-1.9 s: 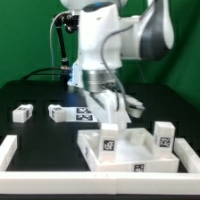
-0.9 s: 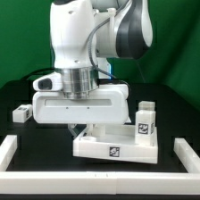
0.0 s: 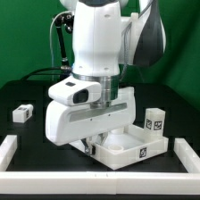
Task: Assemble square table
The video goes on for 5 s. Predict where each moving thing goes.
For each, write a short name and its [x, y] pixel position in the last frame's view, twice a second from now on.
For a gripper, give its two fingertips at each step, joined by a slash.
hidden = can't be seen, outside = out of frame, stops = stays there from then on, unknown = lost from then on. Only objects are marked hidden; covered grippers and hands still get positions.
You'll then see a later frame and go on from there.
white square tabletop with legs: [117, 144] [117, 146] [121, 147] [146, 150] [145, 151] [149, 155] [149, 157] stops
gripper: [92, 153]/[94, 153] [118, 159]/[118, 158] [125, 161]/[125, 160] [160, 166]/[159, 165] [159, 166]/[158, 165] [163, 172]/[161, 169] [166, 177]/[157, 166] [166, 178]/[155, 165] [130, 140]/[127, 131] [118, 139]/[127, 131] [72, 118]/[95, 113]

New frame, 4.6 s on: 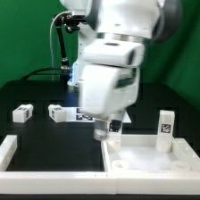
white table leg: [57, 113] [57, 113] [57, 113] [57, 113] [57, 113] [57, 113] [57, 113] [57, 113] [57, 113] [57, 113] [58, 109]
gripper: [102, 138]/[114, 130] [71, 117]/[95, 113] [67, 116]/[91, 112] [59, 105]/[82, 99] [58, 109]/[82, 103] [56, 110]/[80, 105] [52, 107]/[74, 102] [53, 110]/[75, 105] [47, 117]/[69, 113] [54, 116]/[63, 114] [54, 115]/[64, 113]

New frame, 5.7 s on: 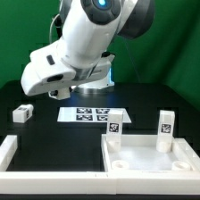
white table leg: [59, 92] [81, 82] [85, 84] [107, 93] [135, 104] [159, 112] [173, 119] [177, 128] [186, 136] [185, 141] [183, 146]
gripper: [55, 93]/[66, 90] [76, 78]/[89, 76] [78, 80]/[91, 78] [132, 82]/[146, 81] [130, 88]/[145, 89] [169, 103]/[184, 102] [161, 102]/[176, 102] [171, 115]/[187, 115] [181, 123]/[195, 122] [177, 128]/[191, 127] [177, 136]/[192, 134]

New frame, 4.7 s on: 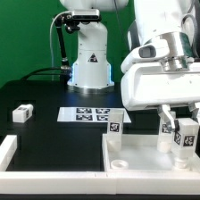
white table leg: [185, 143] [182, 148] [182, 150] stops
gripper: [178, 131]/[192, 130] [175, 137]/[189, 135] [174, 138]/[190, 136] [166, 139]/[197, 136] [163, 138]/[195, 134] [171, 144]/outside [172, 143]/outside [162, 139]/[196, 133] [164, 145]/[198, 139] [174, 144]/[190, 141] [174, 141]/[191, 142]

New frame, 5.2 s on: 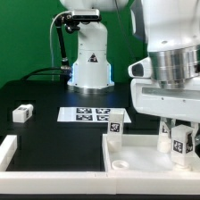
gripper: [178, 140]/[192, 143] [178, 140]/[194, 145] [170, 143]/outside [170, 145]/[198, 140] [175, 144]/[192, 143] [177, 142]/[187, 146] [165, 140]/[196, 146] [163, 143]/outside [175, 143]/[196, 141] [178, 141]/[194, 143] [184, 142]/[192, 148]

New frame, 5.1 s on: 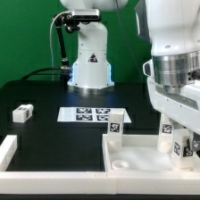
gripper: [183, 142]/[193, 148] [169, 144]/outside [166, 145]/outside [176, 144]/[193, 144] [175, 143]/[188, 148] [175, 142]/[186, 149] [175, 142]/outside [169, 147]/outside [179, 146]/[195, 146] [177, 145]/[192, 149] [180, 144]/[189, 150]

